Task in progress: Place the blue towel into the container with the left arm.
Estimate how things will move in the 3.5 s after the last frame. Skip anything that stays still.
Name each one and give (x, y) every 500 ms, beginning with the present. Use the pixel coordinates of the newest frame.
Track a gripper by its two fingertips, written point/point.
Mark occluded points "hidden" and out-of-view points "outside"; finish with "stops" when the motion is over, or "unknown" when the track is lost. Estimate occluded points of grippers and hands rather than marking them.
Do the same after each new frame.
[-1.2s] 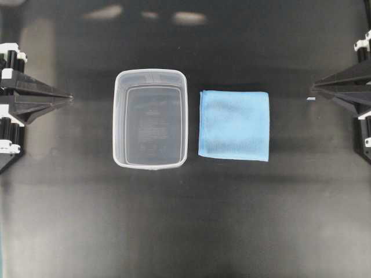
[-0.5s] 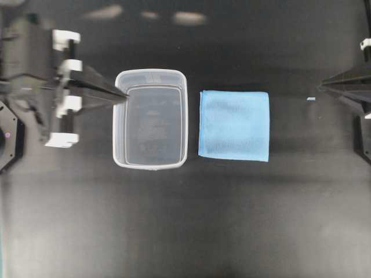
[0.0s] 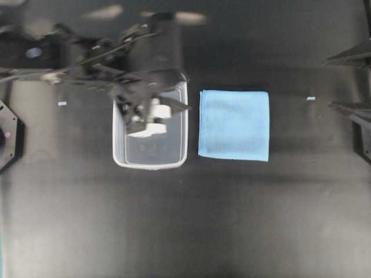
blue towel: (234, 125) (234, 125) (234, 125) (233, 127) (227, 112) (208, 105) (182, 111) (162, 116)
left gripper: (188, 79)/(191, 108) (237, 92)/(232, 126) (231, 105)/(229, 135) (227, 118)/(226, 132) (215, 107)/(214, 111) (192, 99)/(191, 104) (167, 105)/(166, 109) (147, 109)/(147, 114)
right gripper: (323, 63)/(328, 105) (342, 57)/(348, 100) (340, 60)/(345, 102) (339, 60)/(344, 102) (338, 61)/(344, 103) stops

